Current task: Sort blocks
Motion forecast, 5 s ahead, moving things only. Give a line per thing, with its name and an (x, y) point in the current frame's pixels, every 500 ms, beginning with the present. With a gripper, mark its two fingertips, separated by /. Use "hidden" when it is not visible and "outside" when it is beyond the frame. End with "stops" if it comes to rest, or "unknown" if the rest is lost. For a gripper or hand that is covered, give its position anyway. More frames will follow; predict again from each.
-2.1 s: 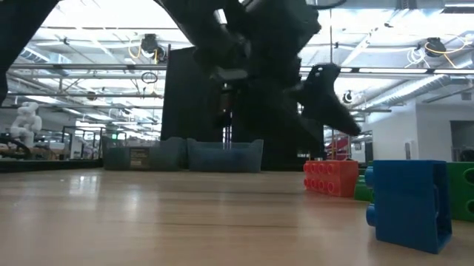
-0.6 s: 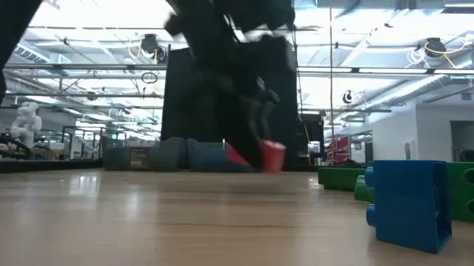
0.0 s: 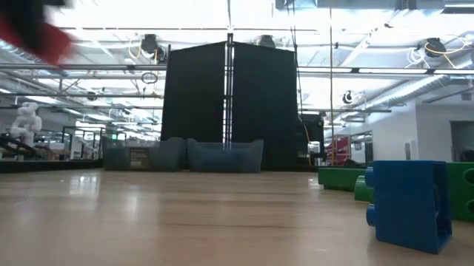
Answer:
long green block: (346, 179) (346, 179) (346, 179) (346, 179) (346, 179) (346, 179) (346, 179) (346, 179) (346, 178) (334, 156) (263, 75)
robot's left gripper: (71, 42)/(67, 36) outside outside outside (253, 28)/(260, 15) (317, 92)/(308, 89) (354, 110)/(337, 113) (365, 140)/(349, 146) (355, 177)/(340, 182) (354, 157)/(355, 154) (269, 69)/(273, 69)

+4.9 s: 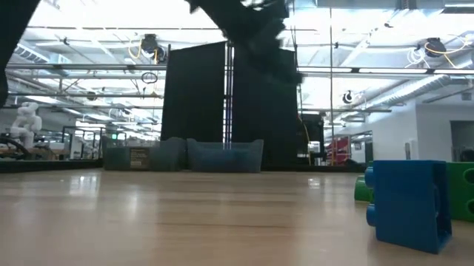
long green block: (285, 76) (179, 75) (141, 115) (138, 138) (138, 156) stops
robot's left gripper: (293, 76)/(297, 75) (183, 73)/(190, 74) (141, 112)/(149, 112) (136, 128)/(147, 128) (152, 124)/(175, 120) (224, 72)/(232, 47) (267, 46)/(264, 15) outside (431, 13)/outside (454, 78)/(436, 63) (426, 147)/(413, 159)

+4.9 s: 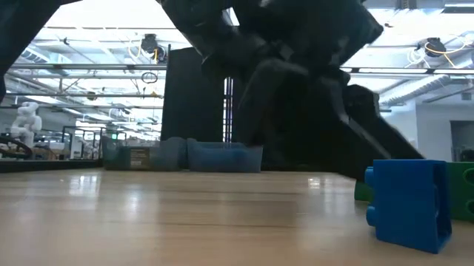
large green block: (452, 191) (434, 187) (403, 168) (360, 135) (275, 104) (190, 73) (159, 100) (156, 124) (154, 146) (153, 154) (153, 154)
curved green block: (381, 187) (369, 186) (347, 181) (342, 180) stops
robot's left gripper: (429, 134)/(415, 142) (415, 150)/(416, 167) (396, 152)/(400, 163) (374, 84)/(380, 84) (263, 44)/(269, 44) (188, 54)/(193, 54) (157, 95)/(163, 95) (156, 123)/(163, 122) (172, 116)/(186, 113) (232, 67)/(238, 56) (283, 64)/(286, 54)

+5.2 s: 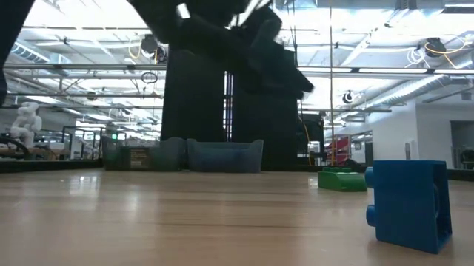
curved green block: (342, 180) (342, 180) (342, 180) (342, 180) (342, 180) (342, 180) (342, 180) (342, 180) (335, 166) (282, 107) (195, 87)
robot's left gripper: (303, 82)/(312, 72) (344, 99)/(341, 100) (363, 97)/(362, 101) (356, 129)/(373, 122) (351, 137)/(373, 126) (329, 150)/(362, 140) (326, 152)/(365, 146) (324, 181)/(360, 180) (329, 174)/(350, 171) (288, 89)/(298, 86) (200, 73)/(207, 74)

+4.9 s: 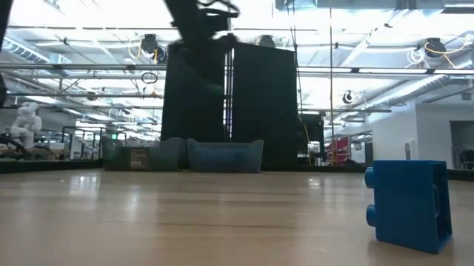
curved green block: (210, 84) (139, 97) (141, 126) (154, 146) (166, 156) stops
robot's left gripper: (218, 75)/(226, 76) (137, 86)/(146, 86) (139, 117)/(149, 116) (150, 113)/(162, 112) (185, 106)/(197, 92) (213, 43)/(216, 14) (292, 46)/(299, 9) (392, 48)/outside (391, 96)/(462, 47) (414, 96)/outside (406, 152)/outside

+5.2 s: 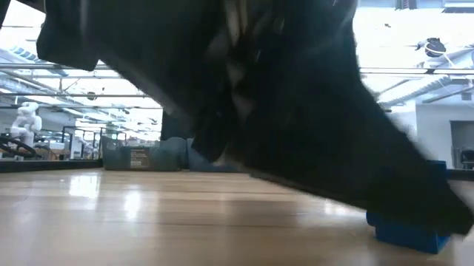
blue block: (410, 205) (385, 194) (376, 189) (367, 174) (321, 110) (258, 80) (236, 102) (231, 140) (230, 157) stops
robot's left gripper: (394, 162)/outside (372, 172)/(412, 171) (361, 167)/(389, 166) (355, 164)/(380, 164) (331, 93)/(345, 88) (257, 75)/(265, 74) (236, 103)/(242, 103) (241, 121)/(249, 121) (245, 104)/(258, 101) outside outside

